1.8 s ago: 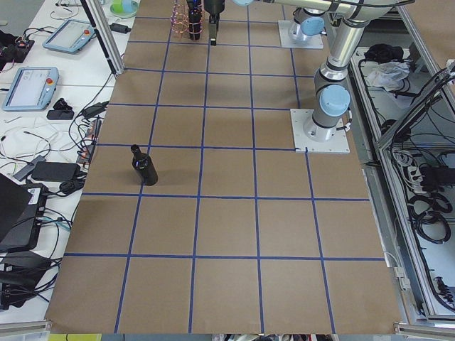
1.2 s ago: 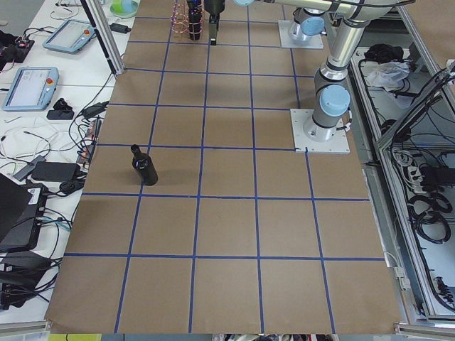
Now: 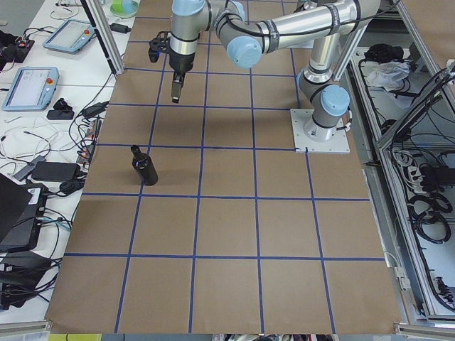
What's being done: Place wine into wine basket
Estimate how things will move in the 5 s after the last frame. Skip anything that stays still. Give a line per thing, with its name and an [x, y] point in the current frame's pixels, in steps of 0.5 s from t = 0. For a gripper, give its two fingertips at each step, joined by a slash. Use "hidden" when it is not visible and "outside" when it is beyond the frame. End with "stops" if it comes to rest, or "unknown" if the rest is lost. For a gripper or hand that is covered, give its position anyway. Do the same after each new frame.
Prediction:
robot's left gripper: [174, 105]/[177, 89] [152, 140]/[157, 121] [145, 155]/[150, 136] [137, 162]/[143, 143] [137, 163]/[142, 144] [136, 160]/[140, 145] [133, 160]/[138, 145] [133, 158]/[137, 146] [134, 156]/[137, 146] stops

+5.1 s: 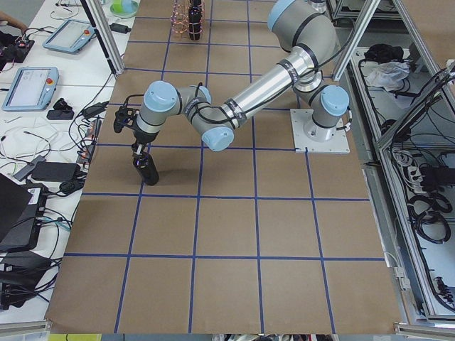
dark wine bottle: [146, 166] [156, 132] [170, 99] [191, 77] [205, 73] [206, 75] [206, 77] [206, 79] stops
robot's left gripper: [136, 153]/[138, 146] [141, 122]/[143, 116] [163, 81]/[162, 76] [187, 56]/[185, 51] [203, 57]/[200, 53] [204, 59]/[201, 55] [204, 61]/[200, 58] [203, 63]/[200, 60] stops

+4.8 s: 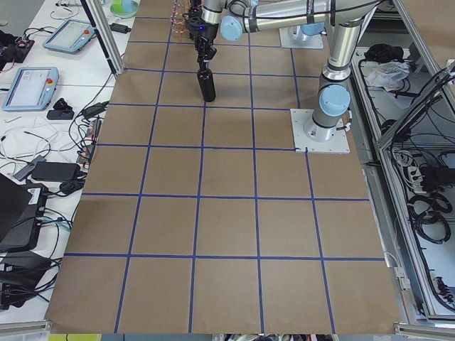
robot's left gripper: [203, 66]/[200, 63] [206, 65]/[198, 57] [204, 52]/[197, 40] [196, 63]/[193, 47] [202, 93]/[201, 74] [206, 108]/[205, 88] stops
robot's right gripper: outside outside outside outside outside [217, 16]/[215, 5] [211, 30]/[211, 19] [205, 38]/[205, 27] [208, 55]/[208, 44] [211, 66]/[211, 56] [211, 70]/[211, 60]

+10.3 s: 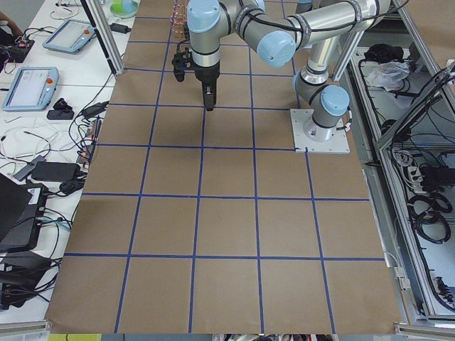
dark wine bottle: [208, 82] [209, 78] [210, 75] [211, 66] [208, 42] [209, 26] [213, 16] [217, 6] hidden hidden hidden
robot's left gripper: [210, 110]/[209, 90] [210, 110]/[209, 90] [210, 109]/[208, 89] [210, 105]/[208, 85] [210, 75]/[207, 57] [208, 44]/[207, 29] [208, 43]/[208, 28] [207, 44]/[206, 29] stops
robot's right gripper: [207, 70]/[207, 65] [207, 69]/[207, 66] [207, 63]/[207, 59] [208, 47]/[207, 44] [203, 22]/[202, 19] [205, 3]/outside outside outside outside outside outside

